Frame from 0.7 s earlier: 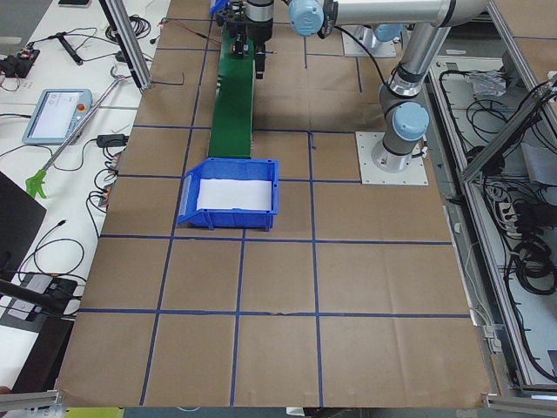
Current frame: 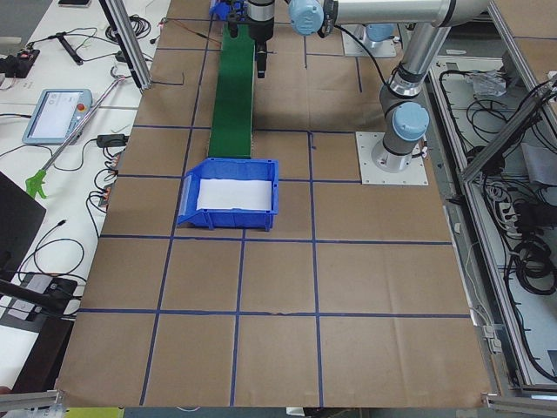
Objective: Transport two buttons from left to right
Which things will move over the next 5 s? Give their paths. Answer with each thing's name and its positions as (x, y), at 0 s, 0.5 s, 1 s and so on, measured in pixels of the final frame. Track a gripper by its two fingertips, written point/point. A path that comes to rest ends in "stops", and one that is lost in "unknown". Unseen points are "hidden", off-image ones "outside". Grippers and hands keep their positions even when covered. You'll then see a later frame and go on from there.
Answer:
robot's right gripper: (229, 8)/(231, 3) outside outside outside outside (236, 2)/outside (236, 3)/outside outside outside outside outside

